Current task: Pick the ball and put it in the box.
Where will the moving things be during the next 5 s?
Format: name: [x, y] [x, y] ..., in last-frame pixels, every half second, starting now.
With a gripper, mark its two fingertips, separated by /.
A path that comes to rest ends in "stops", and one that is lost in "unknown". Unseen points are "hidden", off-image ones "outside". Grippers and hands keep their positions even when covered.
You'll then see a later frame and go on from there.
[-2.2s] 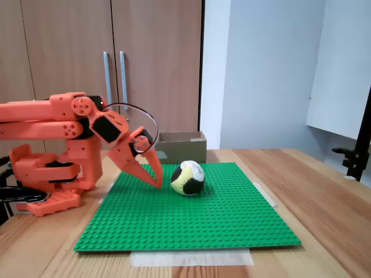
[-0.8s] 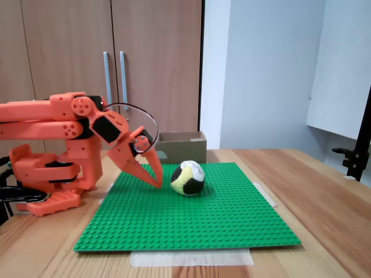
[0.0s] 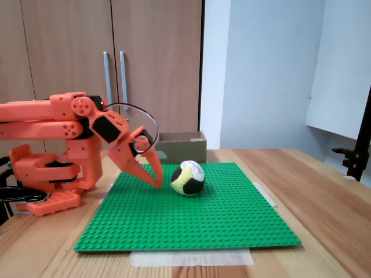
gripper: [158, 194]/[158, 194] [158, 194]/[158, 194] [158, 194]/[158, 194] [158, 194]/[158, 194] [159, 194]/[159, 194] [159, 194]/[159, 194] [158, 183]/[158, 183] [166, 167]/[184, 161] [171, 171]/[205, 166] [175, 177]/[211, 176] [175, 183]/[210, 183]

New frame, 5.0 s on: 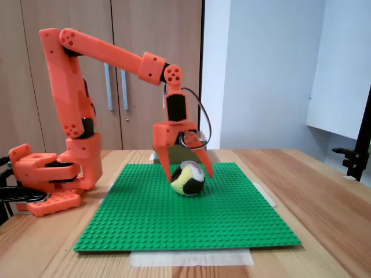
yellow, black and white ball: [188, 178] [187, 178] [187, 178] [187, 178] [185, 175] [197, 147] [206, 115] [199, 96] [184, 90] [179, 89] [177, 92]
gripper: [176, 183]/[210, 182] [177, 185]/[211, 183] [184, 186]/[191, 185] [186, 185]/[190, 185] [185, 183]/[189, 183] [197, 160]/[201, 159] [213, 119]/[217, 117] [200, 99]/[202, 97] [183, 93]/[185, 91] [180, 90]/[182, 88] [179, 95]/[181, 93]

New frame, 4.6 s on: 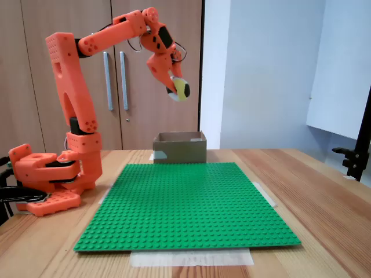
yellow, black and white ball: [178, 89] [177, 93] [179, 103] [178, 112] [179, 125] [187, 149] stops
gripper: [180, 91]/[182, 89] [179, 95]/[181, 93] [180, 104]/[181, 102] [179, 116]/[180, 115] [178, 121]/[180, 119] [177, 121]/[190, 111] [174, 114]/[187, 102] [174, 113]/[189, 97] [181, 116]/[194, 102] [179, 129]/[184, 124] [177, 157]/[178, 156]

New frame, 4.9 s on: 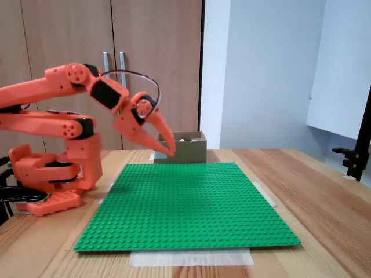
gripper: [178, 152]/[179, 151] [173, 174]/[173, 173] [167, 188]/[167, 188] [164, 193]/[164, 193] stops

